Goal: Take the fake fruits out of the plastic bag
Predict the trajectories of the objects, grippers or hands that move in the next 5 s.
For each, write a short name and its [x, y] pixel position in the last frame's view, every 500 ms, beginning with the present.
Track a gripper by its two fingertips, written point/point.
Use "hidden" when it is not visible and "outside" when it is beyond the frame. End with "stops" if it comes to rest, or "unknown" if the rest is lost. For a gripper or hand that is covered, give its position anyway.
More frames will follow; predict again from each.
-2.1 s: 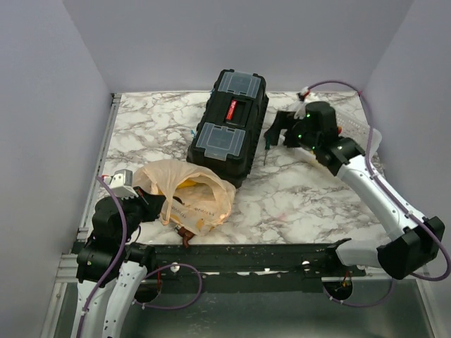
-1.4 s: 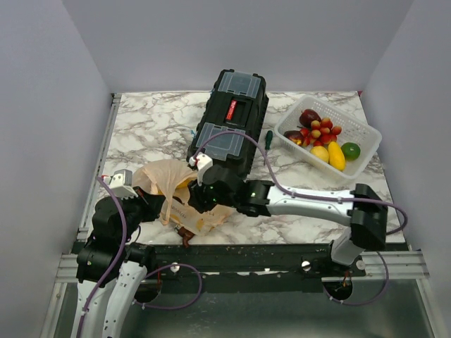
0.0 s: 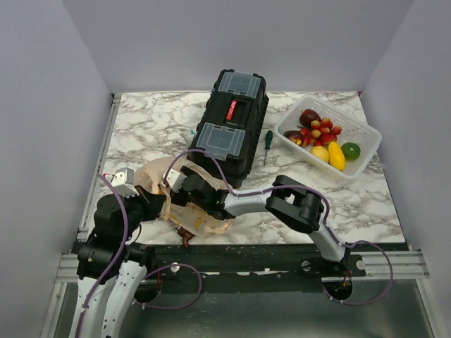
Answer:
translucent peach plastic bag: [185, 195] [183, 194] [181, 194] [179, 193] [179, 192] [184, 193] [188, 192] [193, 196] stops
orange mango: hidden [168, 186] [166, 185] hidden hidden [174, 179] [179, 180] [176, 176] [199, 157] [273, 138] [316, 129]
small dark round fruit: hidden [175, 202] [174, 201] [173, 201] [172, 201] [175, 203] [178, 204] [184, 205] stops
bumpy light green fruit: hidden hidden hidden hidden hidden [160, 194] [163, 195] [169, 195] stops
robot's right gripper: [174, 191]/[184, 174] [174, 183]/[180, 174] [167, 185]/[177, 171] [164, 184]/[175, 166] [164, 178]/[172, 164] [177, 184]/[186, 173] [182, 193]/[192, 183] [176, 197]/[184, 187] [182, 169]/[193, 159] [283, 124]/[298, 126] [314, 125]/[325, 133]

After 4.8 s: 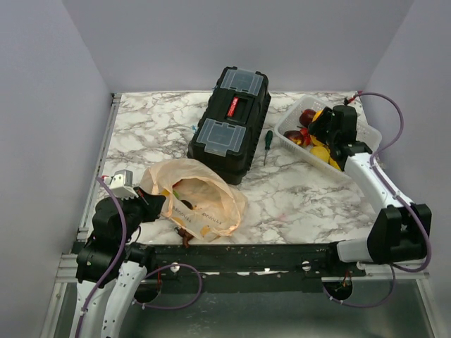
translucent peach plastic bag: [195, 199] [195, 199] [195, 199] [195, 199] [195, 199] [194, 200] [189, 200] [185, 199] stops
orange mango: [318, 127] [313, 133] [309, 139] stops
small dark round fruit: [185, 206] [185, 206] [185, 206] [185, 206] [185, 206] [185, 206] [185, 205] [182, 204] [182, 202] [185, 201] [191, 195]
bumpy light green fruit: [171, 196] [171, 196] [171, 196] [171, 196] [171, 196] [171, 196] [167, 195] [161, 195] hidden [161, 196] [161, 196]
robot's right gripper: [312, 126]/[324, 133] [308, 134]/[319, 141] [305, 134]/[323, 144] [287, 126]/[308, 132] [227, 163]/[242, 152] [190, 204]/[197, 199] [179, 202]/[189, 196] [163, 202]/[179, 191] [167, 205]/[181, 195] [174, 197]/[185, 190] [177, 188]/[189, 180]

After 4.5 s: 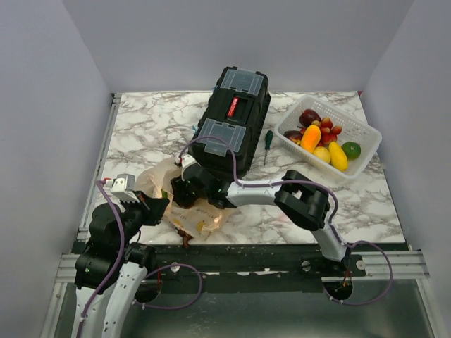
small dark round fruit: [185, 201] [191, 195] [200, 185] [209, 175] hidden hidden hidden [339, 164] hidden [341, 168] [341, 168]
robot's left gripper: [168, 199]/[168, 199] [168, 199]/[168, 199] [168, 199]/[168, 199] [168, 198]/[169, 198] [168, 198]/[169, 198] [169, 198]/[169, 198] [169, 198]/[169, 198] [169, 198]/[169, 198] [169, 198]/[169, 198] [169, 198]/[169, 198] [170, 184]/[170, 184]
robot's right gripper: [174, 197]/[185, 189] [177, 188]/[189, 180] [187, 182]/[200, 174] [226, 151]/[241, 145] [305, 127]/[320, 132] [337, 139]/[348, 148] [338, 146]/[350, 155] [333, 144]/[353, 158] [322, 133]/[342, 146] [214, 180]/[232, 171] [185, 201]/[198, 195]

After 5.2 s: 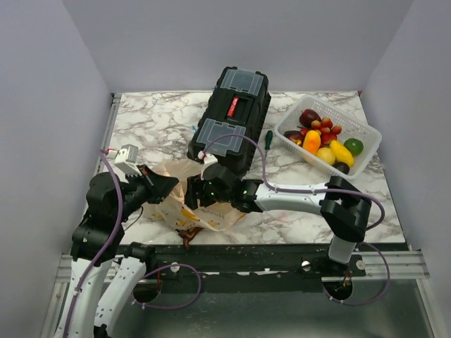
translucent peach plastic bag: [193, 197] [190, 199] [186, 197] [184, 197] [180, 198] [180, 196] [185, 194] stops
bumpy light green fruit: hidden hidden hidden hidden hidden hidden hidden [180, 175] [205, 163] [264, 137] hidden
robot's left gripper: [177, 178]/[178, 178] [171, 196]/[171, 196] [173, 203]/[173, 203] [179, 194]/[180, 194] [189, 182]/[190, 182] [178, 195]/[178, 195] [169, 197]/[170, 197] stops
robot's right gripper: [183, 201]/[197, 195] [170, 209]/[186, 198] [161, 215]/[174, 202] [151, 211]/[164, 199] [149, 214]/[161, 203] [153, 207]/[163, 200] [166, 194]/[178, 186] [172, 183]/[186, 176] [196, 172]/[211, 165] [257, 140]/[275, 139] [305, 134]/[322, 141]

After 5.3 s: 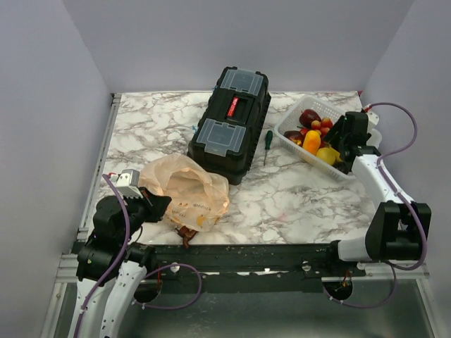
translucent peach plastic bag: [185, 192] [185, 192] [185, 192] [185, 192] [185, 192] [185, 192] [185, 192] [184, 192] [180, 193] [176, 194] [173, 195]
robot's left gripper: [170, 197]/[170, 197] [170, 197]/[170, 197] [170, 197]/[170, 197] [170, 196]/[170, 196] [170, 196]/[170, 196] [170, 196]/[170, 196] [170, 196]/[170, 196] [171, 196]/[172, 196] [173, 196]/[173, 196] [188, 187]/[188, 187] [207, 188]/[207, 188]
robot's right gripper: [330, 136]/[344, 146] [339, 138]/[352, 149] [335, 136]/[352, 150] [334, 127]/[351, 140] [278, 137]/[296, 141] [201, 173]/[215, 165] [172, 193]/[184, 188] [155, 192]/[168, 185] [145, 196]/[160, 187] [142, 197]/[156, 188] [141, 197]/[154, 189]

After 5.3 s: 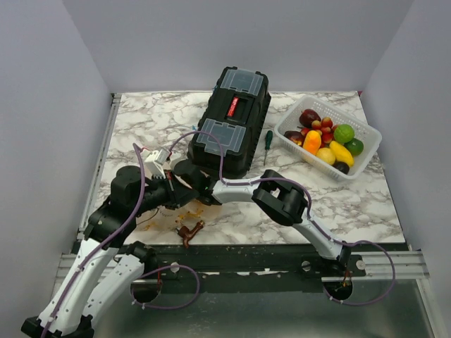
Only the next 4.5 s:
translucent peach plastic bag: [171, 196] [177, 194] [176, 194] [176, 194] [176, 193] [173, 181] [162, 175] stops
red pomegranate: hidden [171, 194] [175, 186] [196, 172] [256, 141] [295, 141] [318, 134] [314, 124] [309, 123] [307, 125]
robot's left gripper: [198, 192]/[198, 192] [174, 199]/[174, 199] [168, 199]/[168, 199] [167, 199]/[168, 199] [168, 197]/[168, 197] [153, 156]/[154, 156] [142, 151]/[153, 150] [123, 158]/[147, 154] [129, 167]/[150, 166] [128, 171]/[148, 172]
robot's right gripper: [147, 197]/[158, 191] [156, 187]/[163, 183] [163, 178]/[171, 173] [177, 158]/[185, 154] [253, 122]/[263, 122] [293, 123]/[304, 125] [319, 119]/[328, 123] [313, 112]/[322, 116] [307, 111]/[316, 114] [306, 117]/[324, 123]

